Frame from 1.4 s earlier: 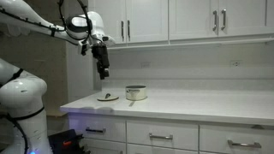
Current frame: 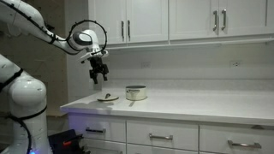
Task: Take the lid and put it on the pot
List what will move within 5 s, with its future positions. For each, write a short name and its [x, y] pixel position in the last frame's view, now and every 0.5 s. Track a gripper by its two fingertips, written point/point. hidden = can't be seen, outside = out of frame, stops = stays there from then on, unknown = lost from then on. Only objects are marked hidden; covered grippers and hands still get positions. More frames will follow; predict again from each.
gripper: [106, 81]/[97, 84] [108, 84]/[98, 86] [107, 86]/[96, 87] [102, 87]/[92, 89] [99, 89]/[89, 90] [104, 88]/[95, 90] [111, 91]/[102, 93] [114, 92]/[106, 95] [117, 92]/[109, 94] [117, 92]/[109, 94] [115, 95]/[108, 96]

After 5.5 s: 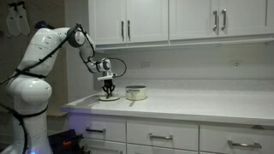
cream pot lid with metal handle: [110, 98] [110, 98] [110, 88] [108, 75] [111, 71] [117, 72] [121, 75] [125, 79] [128, 80] [130, 79] [131, 80]
gripper: [111, 95]/[109, 96] [112, 95]/[109, 96] [112, 85]/[110, 86] [109, 72]/[107, 73] [113, 69]/[111, 70] [118, 70]/[116, 71] [123, 73]/[121, 74] [126, 77]/[124, 78] [128, 78]/[126, 79] [132, 77]/[130, 78] [133, 78]/[131, 78]

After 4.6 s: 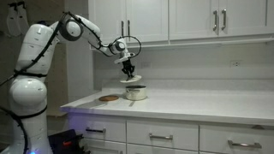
cream pot lid with metal handle: [131, 79] [131, 80] [132, 81] [133, 82] [133, 82] [133, 82] [133, 83] [132, 85] [131, 86] [132, 86] [134, 86]
gripper: [132, 77]/[130, 78] [133, 78]/[131, 79] [134, 80]/[132, 80] [134, 80]/[132, 81] [134, 80]/[132, 81] [135, 81]/[133, 81] [134, 82]/[132, 82] [134, 83]/[132, 84] [133, 85]/[130, 85] [134, 84]/[132, 85] [136, 84]/[134, 85]

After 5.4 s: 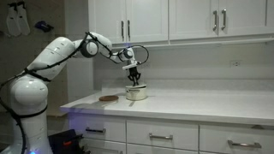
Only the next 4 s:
gripper: [137, 84]/[135, 85] [138, 84]/[136, 85] [138, 85]/[136, 85] [140, 83]/[134, 84] [140, 82]/[132, 84] stops

